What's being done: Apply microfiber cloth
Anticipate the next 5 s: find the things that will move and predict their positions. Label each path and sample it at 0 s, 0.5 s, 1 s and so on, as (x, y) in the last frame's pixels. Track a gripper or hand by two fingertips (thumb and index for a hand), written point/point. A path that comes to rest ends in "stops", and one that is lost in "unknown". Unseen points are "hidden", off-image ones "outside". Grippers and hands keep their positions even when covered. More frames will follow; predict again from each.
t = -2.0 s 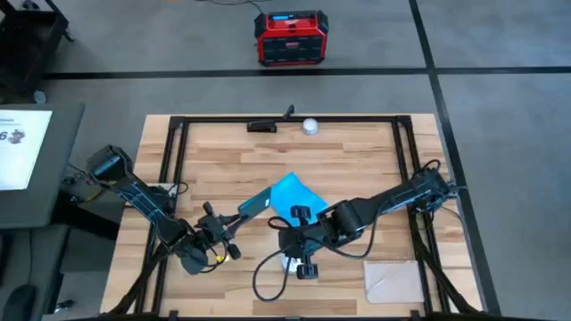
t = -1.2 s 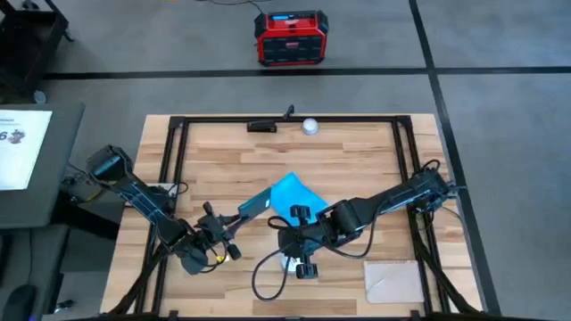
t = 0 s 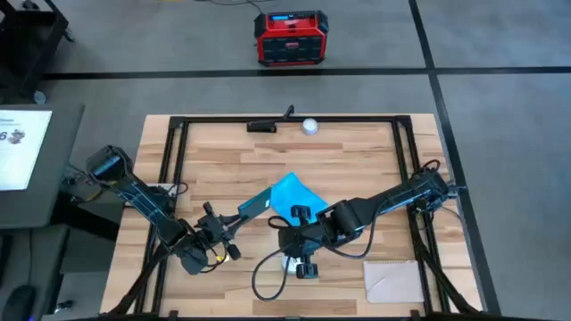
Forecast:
right gripper: (285, 234)/(285, 250) (282, 227)/(283, 243) (289, 216)/(291, 231) (294, 216)/(296, 230) (302, 219)/(304, 230) (311, 217)/(311, 225) (309, 201)/(310, 214) (303, 196)/(304, 211) (305, 196)/(306, 209) (302, 199)/(303, 206) (295, 200)/(296, 204)

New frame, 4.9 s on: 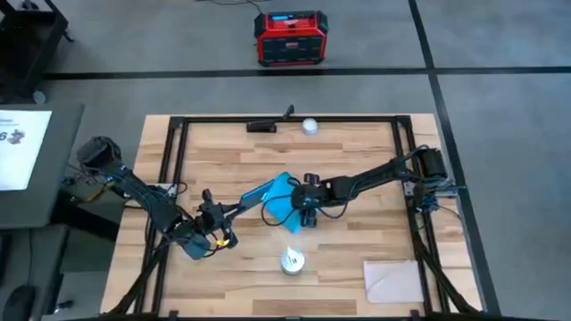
teal smartphone: (258, 194) (255, 191) (255, 186) (256, 181) (258, 178) (259, 178) (259, 177) (258, 175) (258, 175) (258, 174) (257, 171)
blue microfiber cloth: (288, 202) (286, 206) (281, 206) (271, 196) (262, 192) (260, 197) (261, 191) (267, 183) (263, 185) (265, 185) (262, 190)
left gripper: (244, 203)/(247, 207) (242, 201)/(245, 205) (243, 197)/(247, 201) (245, 193)/(248, 198) (246, 192)/(249, 198) (247, 192)/(250, 197) (247, 191)/(250, 196) (247, 190)/(250, 195) (246, 191)/(250, 197) (246, 189)/(250, 193) (245, 185)/(249, 189)
right gripper: (295, 199)/(296, 202) (295, 205)/(296, 208) (288, 203)/(288, 206) (276, 187)/(275, 190) (265, 179)/(264, 182) (262, 185)/(262, 187) (266, 179)/(265, 181) (270, 170)/(269, 173) (266, 172)/(266, 175) (270, 172)/(269, 175) (268, 177)/(267, 180)

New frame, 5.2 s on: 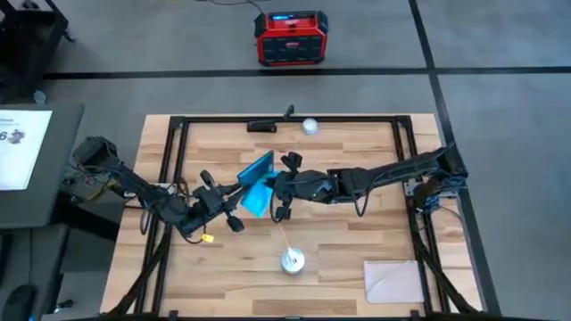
teal smartphone: (256, 169) (254, 169) (255, 175) (258, 182) (262, 186) (263, 185) (260, 182) (257, 180) stops
blue microfiber cloth: (260, 193) (267, 184) (266, 189) (282, 190) (317, 192) (333, 202) (335, 206) (336, 211) (341, 207) (347, 198) (342, 204)
right gripper: (265, 181)/(264, 184) (269, 170)/(269, 173) (271, 177)/(270, 180) (290, 180)/(289, 182) (327, 182)/(327, 185) (345, 192)/(345, 195) (346, 197)/(346, 200) (348, 202)/(348, 204) (356, 198)/(357, 202) (364, 190)/(364, 193) (361, 179)/(361, 186)

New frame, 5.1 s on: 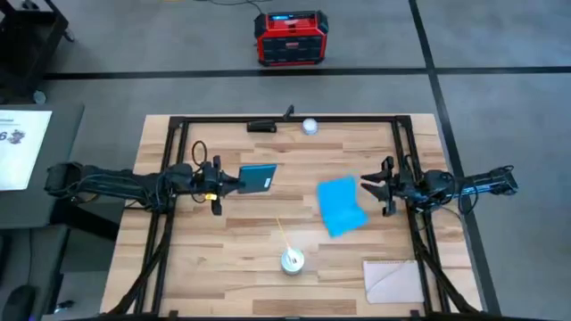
teal smartphone: (257, 178) (256, 177) (256, 177) (251, 177) (248, 177) (243, 180) (240, 185) stops
left gripper: (244, 180)/(245, 185) (244, 179)/(245, 184) (243, 180)/(245, 184) (240, 182)/(242, 185) (238, 183)/(239, 183) (234, 186)/(236, 183) (231, 189)/(232, 187) (231, 187)/(232, 188) (231, 184)/(233, 189) (228, 198)/(228, 205) (221, 218)/(216, 226)
right gripper: (360, 177)/(360, 185) (364, 171)/(364, 184) (363, 173)/(363, 185) (363, 173)/(363, 185) (364, 173)/(364, 185) (364, 173)/(364, 185) (364, 173)/(364, 185) (363, 174)/(363, 187) (361, 176)/(361, 188) (359, 181)/(360, 193) (360, 186)/(361, 198)

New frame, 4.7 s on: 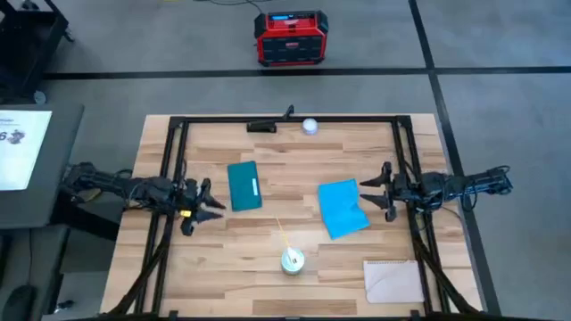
left gripper: (227, 208)/(224, 216) (217, 226)/(211, 233) (216, 224)/(210, 232) (221, 211)/(217, 220) (225, 201)/(223, 210) (228, 193)/(226, 201) (228, 189)/(227, 197) stops
human hand: outside outside outside outside outside outside outside outside (20, 314)/(2, 301) (24, 310)/(7, 292) (24, 311)/(10, 292)

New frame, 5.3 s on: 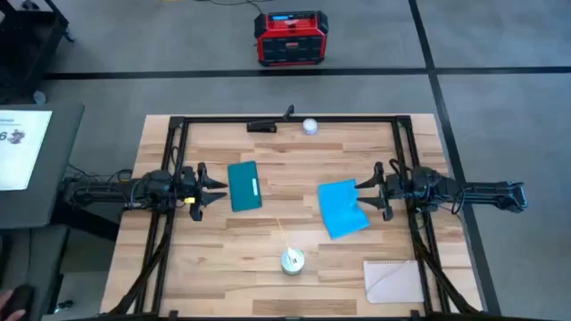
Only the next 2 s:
human hand: (24, 311)/(12, 292) outside outside outside (1, 308)/(16, 285)

